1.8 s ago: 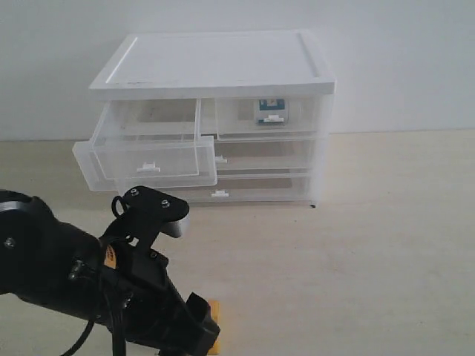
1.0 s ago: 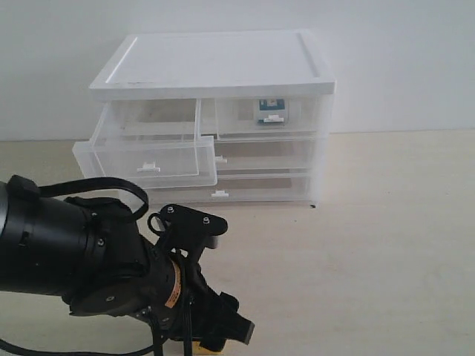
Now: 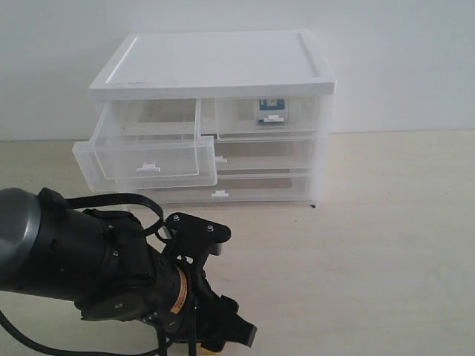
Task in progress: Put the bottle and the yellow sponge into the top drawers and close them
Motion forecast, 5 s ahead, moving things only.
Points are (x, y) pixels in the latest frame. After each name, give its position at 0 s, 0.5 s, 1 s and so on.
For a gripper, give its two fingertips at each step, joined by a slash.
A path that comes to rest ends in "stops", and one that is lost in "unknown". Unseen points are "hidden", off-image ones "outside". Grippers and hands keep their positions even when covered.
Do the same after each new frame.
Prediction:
yellow wedge sponge: (203, 331) (199, 331) (185, 246) (171, 161) (156, 118) (150, 111) (156, 119) (162, 126) (160, 144) (160, 148) (160, 148)
robot's left gripper: (192, 315)/(233, 334) (197, 315)/(221, 330) (216, 286)/(236, 313) (186, 159)/(208, 184) (118, 93)/(142, 109) (150, 110)/(164, 130) (153, 113)/(165, 130) (156, 121)/(168, 137) (149, 98)/(172, 126) (122, 121)/(124, 123) (104, 197)/(106, 199)

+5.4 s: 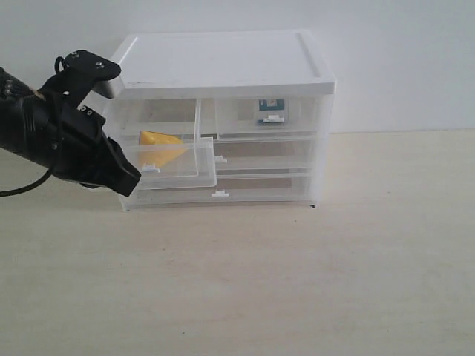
yellow wedge sponge: (160, 148) (158, 133) (163, 122) (167, 115) stops
small clear plastic drawer: (148, 145) (151, 132) (157, 123) (163, 117) stops
robot's left gripper: (132, 179)/(134, 181) (136, 140)/(139, 141) (137, 124)/(139, 126) (147, 117)/(150, 118) (151, 119)/(154, 120) (96, 109)/(99, 111) outside outside outside outside outside

